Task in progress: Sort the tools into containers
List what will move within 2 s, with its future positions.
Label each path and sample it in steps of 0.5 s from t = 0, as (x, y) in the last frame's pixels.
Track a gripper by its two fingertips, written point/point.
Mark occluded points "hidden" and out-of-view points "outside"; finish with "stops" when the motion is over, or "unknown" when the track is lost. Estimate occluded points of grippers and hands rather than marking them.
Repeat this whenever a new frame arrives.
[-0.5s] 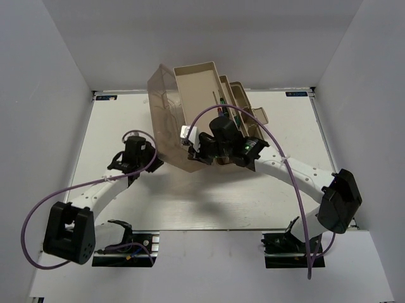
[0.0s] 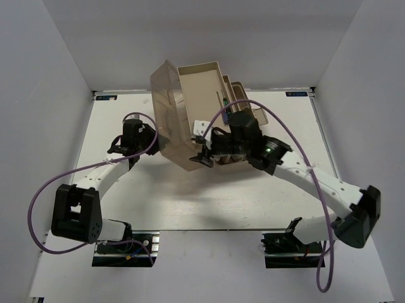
beige toolbox with translucent lid: (204, 117) (209, 116) (233, 116) (232, 119) (229, 119)
robot's left gripper: (165, 144)/(168, 140) (167, 119)/(170, 116) (202, 96)/(206, 94) (178, 91)/(187, 89) (167, 138)/(179, 135)
robot's right gripper: (189, 158)/(191, 140) (237, 99)/(239, 97) (286, 110)/(290, 109) (266, 131)/(270, 130) (257, 134)/(260, 133)

